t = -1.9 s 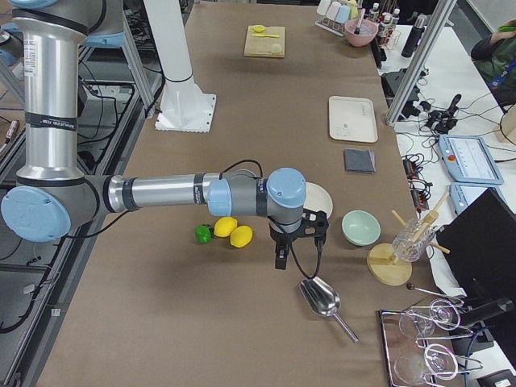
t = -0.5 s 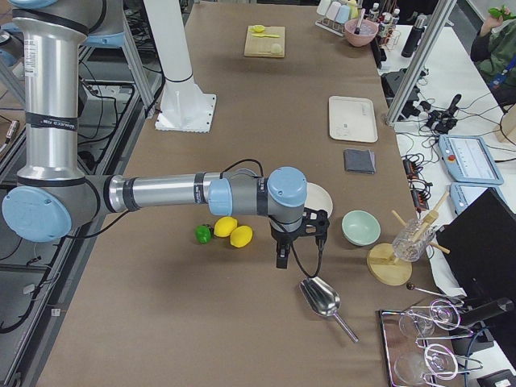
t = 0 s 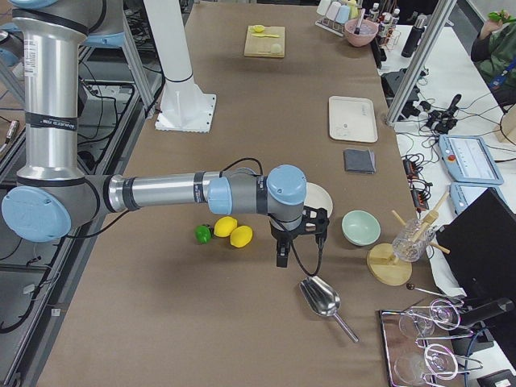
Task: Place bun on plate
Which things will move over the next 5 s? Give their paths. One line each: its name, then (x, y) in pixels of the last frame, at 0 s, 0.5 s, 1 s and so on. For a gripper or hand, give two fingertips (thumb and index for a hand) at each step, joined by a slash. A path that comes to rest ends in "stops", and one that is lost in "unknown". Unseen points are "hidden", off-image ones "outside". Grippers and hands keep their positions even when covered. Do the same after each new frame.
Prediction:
robot's right gripper: (285, 233)/(283, 262) (286, 232)/(284, 261) (286, 232)/(284, 260) (286, 232)/(284, 261) (286, 232)/(283, 261) (286, 232)/(284, 260) (296, 225)/(296, 252) (315, 204)/(319, 229) (320, 202)/(324, 224) (312, 212)/(313, 234) (305, 213)/(304, 235)

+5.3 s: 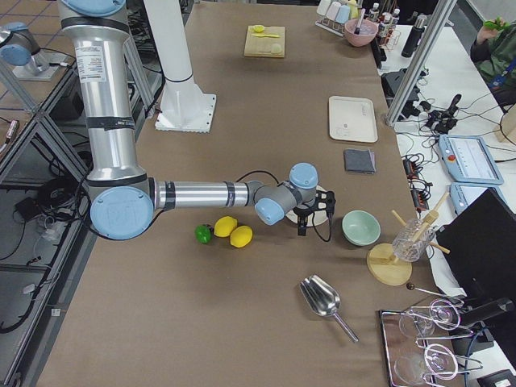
round cream plate: (307, 205) (307, 205) (307, 202) (308, 177) (309, 152) (308, 129) (294, 120) (281, 112) (273, 108) stops
robot's left gripper: outside outside outside outside outside outside (301, 3)/(301, 7) (298, 18)/(299, 22) (296, 20)/(297, 24) (292, 24)/(293, 28) (281, 33)/(282, 40)
robot's right gripper: (303, 211)/(302, 232) (300, 211)/(300, 231) (300, 219)/(299, 227) (302, 215)/(302, 216) (310, 186)/(310, 187) (305, 142)/(305, 143) (290, 123)/(290, 124) (274, 120)/(274, 121) (269, 120)/(269, 121) (277, 111)/(274, 123) (290, 106)/(286, 122)

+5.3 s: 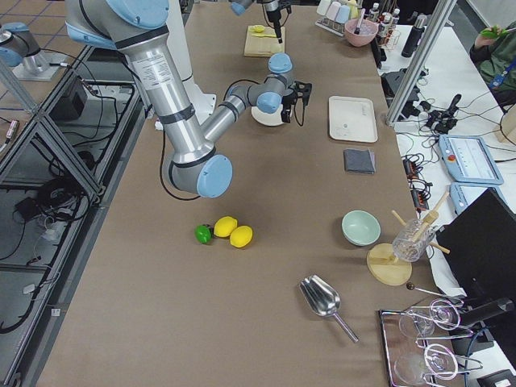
small pale bun: (276, 48) (276, 48) (276, 48) (276, 48) (284, 51) (291, 53) (292, 63) (279, 89) (270, 107) (268, 113) (268, 113)
robot's left gripper: (278, 36)/(279, 44) (276, 40)/(276, 48) (275, 44)/(275, 49) (275, 46)/(275, 47) (282, 41)/(282, 42) (296, 42)/(296, 43) (291, 61)/(292, 63) (277, 88)/(278, 90) (269, 106)/(269, 108) (267, 110)/(267, 113) (276, 92)/(276, 102)
robot's right gripper: (293, 105)/(289, 122) (294, 105)/(290, 122) (295, 104)/(291, 121) (297, 103)/(292, 121) (303, 102)/(298, 120) (306, 128)/(303, 146) (303, 171)/(304, 191) (296, 197)/(296, 222) (293, 214)/(294, 240) stops

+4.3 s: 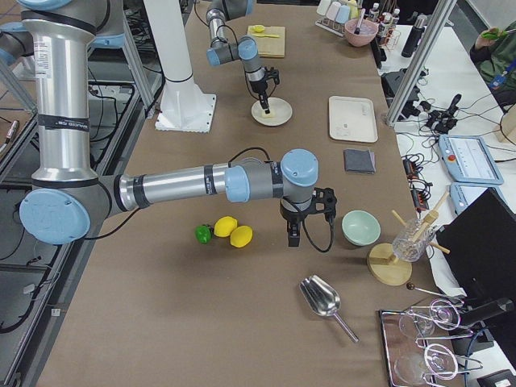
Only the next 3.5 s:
bystander's hand: (491, 38)/(497, 40) (491, 37)/(496, 41) (491, 36)/(495, 43) (493, 39)/(495, 48) (500, 52)/(497, 60) (503, 59)/(496, 67) stops
robot's left gripper: (267, 110)/(267, 113) (268, 104)/(268, 111) (299, 64)/(298, 74) (318, 11)/(316, 21) outside outside stops
robot's right gripper: (292, 215)/(292, 242) (291, 216)/(292, 242) (291, 215)/(292, 242) (290, 217)/(290, 244) (288, 224)/(287, 252) stops

